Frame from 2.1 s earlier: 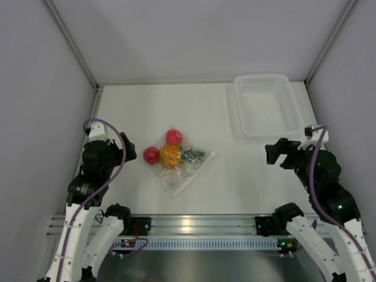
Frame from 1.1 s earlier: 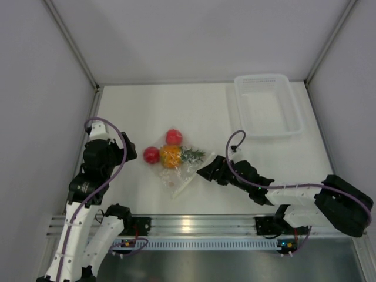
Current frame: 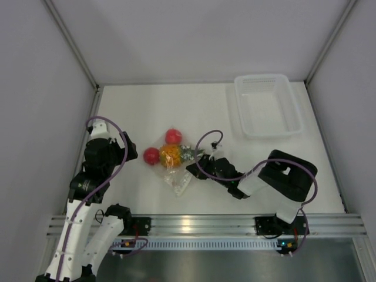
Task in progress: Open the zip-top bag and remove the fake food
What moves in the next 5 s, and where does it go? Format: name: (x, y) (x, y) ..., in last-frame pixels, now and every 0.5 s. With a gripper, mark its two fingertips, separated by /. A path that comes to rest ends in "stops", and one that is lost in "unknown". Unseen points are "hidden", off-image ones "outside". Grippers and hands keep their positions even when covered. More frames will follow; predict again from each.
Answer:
clear zip-top bag: (177, 160) (189, 156) (213, 166) (219, 184) (221, 187) (220, 195) (221, 203) (219, 203) (220, 201) (211, 188) (212, 172)
toy pineapple: (179, 155) (190, 149) (211, 160) (210, 180) (210, 183) (211, 193) (211, 199) (210, 200) (212, 198) (205, 185) (208, 169)
bright red toy fruit: (173, 137) (188, 139) hidden (200, 169) (199, 172) (199, 184) (198, 190) (194, 191) (192, 190) (185, 175) (189, 160)
dark red toy fruit: (152, 156) (173, 159) (210, 174) (218, 198) (218, 202) (218, 214) (219, 223) (219, 224) (222, 220) (211, 202) (210, 182)
robot's left gripper: (113, 151)/(134, 145) (116, 151)/(137, 145) (143, 131)/(159, 131) (172, 130)/(180, 145) (199, 151)/(198, 172) (201, 146)/(201, 168) (202, 150)/(198, 176) (197, 162)/(195, 172) (195, 165)/(195, 168) (197, 160)/(197, 160) (205, 142)/(205, 142)
robot's right gripper: (186, 166)/(187, 166) (196, 151)/(196, 150) (213, 151)/(213, 150) (221, 178)/(221, 177) (220, 184)/(220, 184) (220, 191)/(220, 191) (219, 195)/(219, 195) (220, 199)/(220, 198) (221, 195)/(221, 195) (220, 188)/(220, 187) (215, 172)/(219, 158)

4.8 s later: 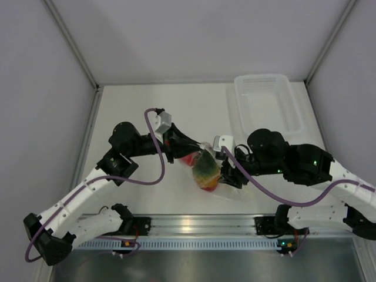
clear zip-top bag: (211, 173) (214, 170) (216, 174) (217, 175) (218, 175) (218, 174) (219, 173) (216, 166) (209, 158) (201, 153) (209, 152)
toy pineapple: (206, 169) (211, 169) (214, 174) (216, 174) (216, 175) (216, 174) (216, 173) (212, 165) (205, 157) (197, 152) (205, 153)
bright red toy fruit: (189, 157) (187, 165) (190, 171) (191, 171) (192, 170) (192, 168) (192, 167) (191, 159) (189, 154) (185, 151) (185, 157)
dark red toy fruit: (209, 183) (214, 180) (218, 184) (219, 185) (220, 186) (220, 186) (220, 186) (217, 181) (213, 177) (206, 173) (213, 172)
robot's left gripper: (204, 146)/(204, 146) (207, 147)/(207, 147) (207, 152)/(207, 152) (208, 151)/(208, 151) (208, 151)/(208, 151) (209, 149)/(209, 149) (209, 148)/(209, 148) (205, 139)/(205, 139) (188, 126)/(188, 126) (178, 123)/(178, 123) (193, 126)/(193, 126)
robot's right gripper: (218, 180)/(219, 169) (209, 156)/(216, 143) (207, 150)/(211, 140) (206, 151)/(208, 144) (206, 151)/(207, 147) (207, 149)/(208, 146) (208, 147)/(208, 146) (214, 150)/(215, 148) (230, 160)/(231, 159) (230, 165)/(231, 164) (235, 159)/(240, 155)

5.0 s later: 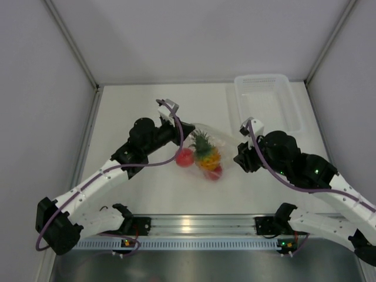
clear zip-top bag: (209, 152) (216, 155) (217, 155) (213, 149) (210, 147) (211, 146) (210, 148) (211, 147) (213, 148) (209, 148) (207, 150)
toy pineapple: (206, 153) (212, 157) (213, 157) (208, 149) (208, 147) (210, 146) (209, 148) (210, 146) (211, 148) (207, 149) (206, 150)
bright red toy fruit: (185, 157) (191, 160) (191, 157) (193, 146) (203, 145) (204, 144) hidden hidden (205, 154) (199, 153) hidden
dark red toy fruit: (213, 172) (220, 174) (219, 173) (212, 170) (207, 175) (206, 173) (206, 173) (202, 170) (202, 172) (195, 172) (193, 172)
robot's left gripper: (194, 127)/(194, 127) (202, 134)/(202, 134) (204, 134)/(204, 134) (200, 117)/(200, 117) (190, 108)/(204, 113) (202, 124)/(219, 129) (200, 134)/(200, 134) (200, 126)/(200, 126) (200, 129)/(200, 129) stops
robot's right gripper: (235, 157)/(240, 153) (230, 134)/(236, 129) (227, 136)/(236, 129) (222, 141)/(222, 141) (217, 140)/(218, 140) (219, 138)/(220, 138) (220, 137)/(220, 137) (233, 140)/(233, 140) (240, 142)/(244, 142) (227, 124)/(233, 124) (212, 133)/(221, 135)

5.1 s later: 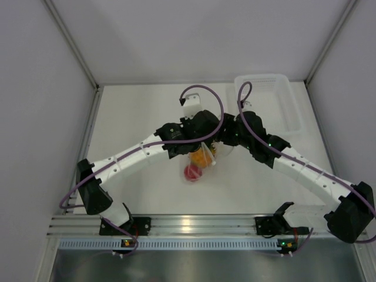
clear zip-top bag: (207, 150) (206, 152) (205, 152) (207, 152) (211, 153) (211, 154) (210, 154) (201, 147) (179, 136) (161, 133) (168, 135)
toy pineapple: (206, 150) (205, 151) (206, 151) (208, 150) (213, 147) (211, 137) (212, 129) (233, 103) (255, 96) (262, 106) (261, 99)
bright red toy fruit: hidden hidden (196, 154) (194, 151) (206, 158) (208, 161) (207, 158) (202, 151) (177, 144) (150, 140) (159, 140)
dark red toy fruit: (193, 172) (193, 174) (195, 175) (199, 175) (209, 177) (210, 175) (208, 175) (204, 170) (176, 161) (146, 156) (156, 157)
robot's left gripper: (201, 130)/(201, 130) (206, 131)/(206, 131) (207, 134)/(207, 134) (198, 131)/(198, 131) (194, 131)/(194, 131) (199, 134)/(199, 134) (193, 132)/(193, 132) (185, 128)/(185, 128) (159, 116)/(159, 116) (160, 120)/(160, 120) (169, 121)/(169, 121)
robot's right gripper: (209, 132)/(219, 135) (208, 133)/(220, 137) (210, 130)/(215, 132) (212, 131)/(212, 131) (214, 130)/(214, 130) (210, 120)/(211, 120) (217, 110)/(218, 109) (232, 83)/(232, 83) (285, 86)/(285, 86) (272, 89)/(273, 90) (262, 72)/(280, 80)

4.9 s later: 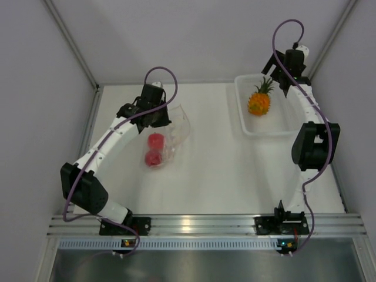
clear zip-top bag: (166, 136) (177, 128) (188, 130) (194, 136) (200, 137) (207, 144) (211, 147) stops
bright red toy fruit: (156, 141) (171, 135) (184, 136) (187, 141) (195, 143) (208, 147) (208, 150) (206, 149) (205, 147) stops
dark red toy fruit: (153, 158) (168, 153) (182, 153) (187, 157) (202, 159) (216, 161) (216, 164) (217, 165) (219, 165) stops
robot's left gripper: (168, 122)/(168, 122) (173, 113)/(173, 113) (187, 113)/(187, 113) (193, 117)/(194, 117) (188, 118)/(188, 118) (183, 140)/(183, 139) (192, 135)/(192, 135) (193, 137)/(193, 137) stops
robot's right gripper: (264, 70)/(282, 79) (215, 91)/(223, 94) (191, 106)/(194, 107) (195, 115)/(197, 115) (210, 120)/(211, 120) (210, 134)/(212, 133) (206, 143)/(217, 139) (199, 148)/(217, 144) (204, 156)/(220, 152) (202, 148)/(219, 145) (203, 145)/(217, 142)

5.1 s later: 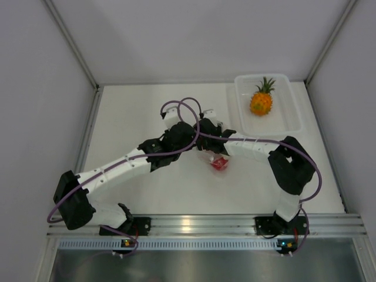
clear zip-top bag: (213, 147) (213, 142) (212, 142) (212, 143) (213, 143) (214, 143) (214, 143) (210, 143) (194, 137) (178, 130) (178, 129)
bright red toy fruit: (206, 145) (205, 141) (205, 140) (205, 139) (204, 137) (200, 135) (194, 129) (188, 120) (208, 106) (262, 100) (277, 113)
dark red toy fruit: (219, 162) (220, 155) (218, 155) (218, 156) (220, 154) (224, 152) (226, 151) (220, 153) (202, 150) (185, 150) (182, 152)
robot's left gripper: (191, 138)/(191, 138) (193, 140)/(193, 140) (193, 138)/(193, 138) (191, 133)/(191, 133) (187, 131)/(187, 131) (183, 134)/(183, 134) (185, 134)/(185, 134) (182, 136)/(182, 136) (177, 135)/(177, 135) (153, 124)/(153, 124) (167, 119)/(167, 119)
robot's right gripper: (201, 144)/(216, 141) (199, 142)/(218, 138) (199, 139)/(215, 136) (196, 139)/(212, 135) (196, 135)/(213, 130) (189, 134)/(205, 129) (186, 129)/(200, 126) (183, 116)/(190, 119) (190, 103)/(193, 108) (265, 95)/(278, 105) (272, 108)/(290, 118)

